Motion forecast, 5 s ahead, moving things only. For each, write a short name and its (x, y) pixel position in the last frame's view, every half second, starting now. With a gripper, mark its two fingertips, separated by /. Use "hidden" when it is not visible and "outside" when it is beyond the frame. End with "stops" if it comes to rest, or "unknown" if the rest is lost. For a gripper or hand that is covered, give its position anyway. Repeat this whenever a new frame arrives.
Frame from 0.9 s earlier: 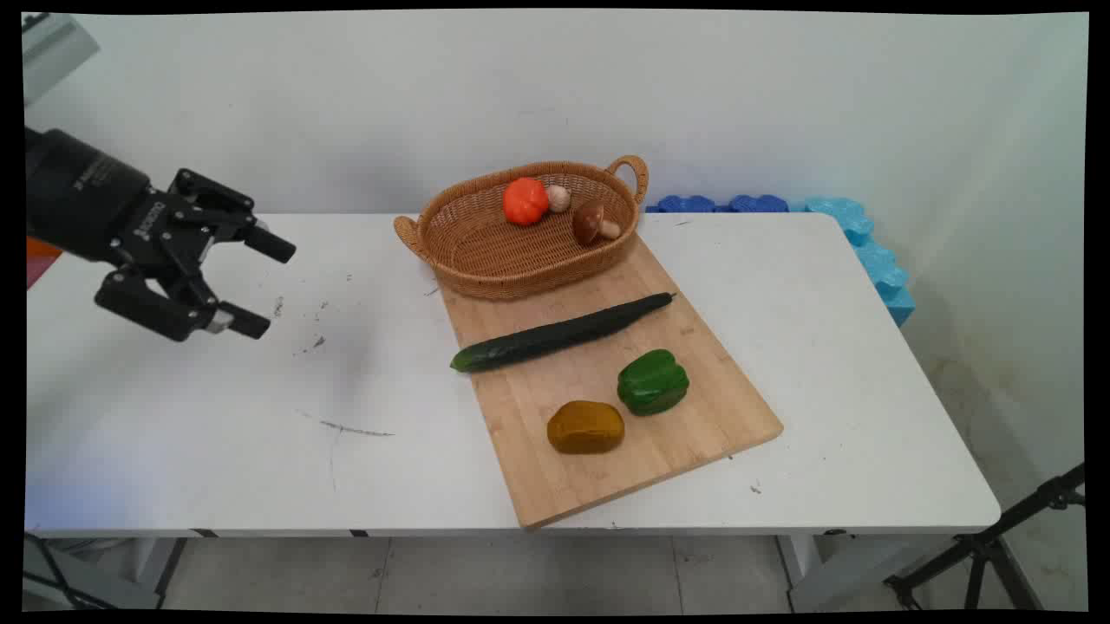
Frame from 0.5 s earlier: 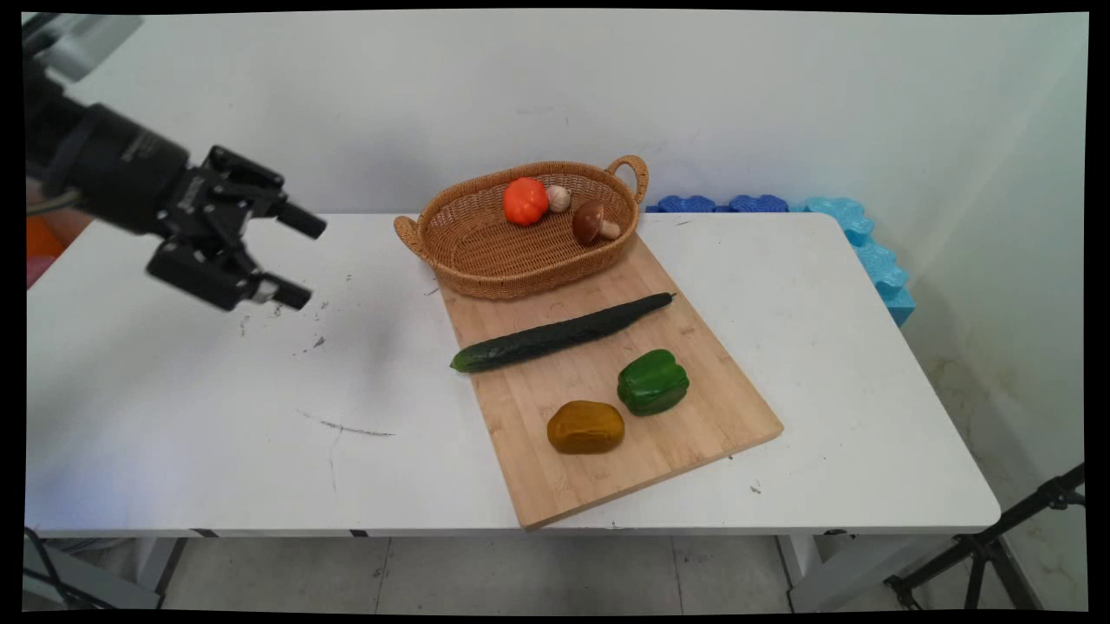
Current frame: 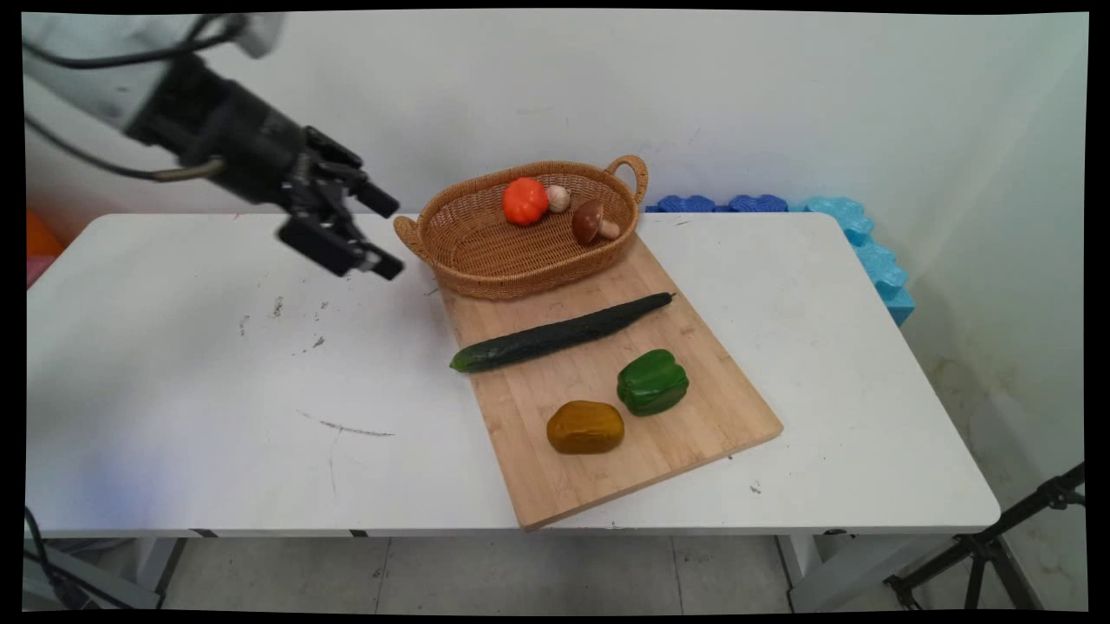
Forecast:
dark green cucumber: (560, 335) (560, 335) (560, 335) (560, 335) (560, 335) (563, 329) (568, 319) (571, 304) (557, 234) (523, 197) (497, 187)
black robot gripper: (399, 269)/(395, 208) (465, 288)/(450, 232) (526, 322)/(506, 275) (564, 335)/(550, 297) (561, 344)/(550, 307) (561, 344)/(551, 309) (563, 334)/(554, 304) (564, 319)/(556, 293) (549, 245)/(539, 222) (520, 206)/(508, 186) (499, 195)/(484, 176)

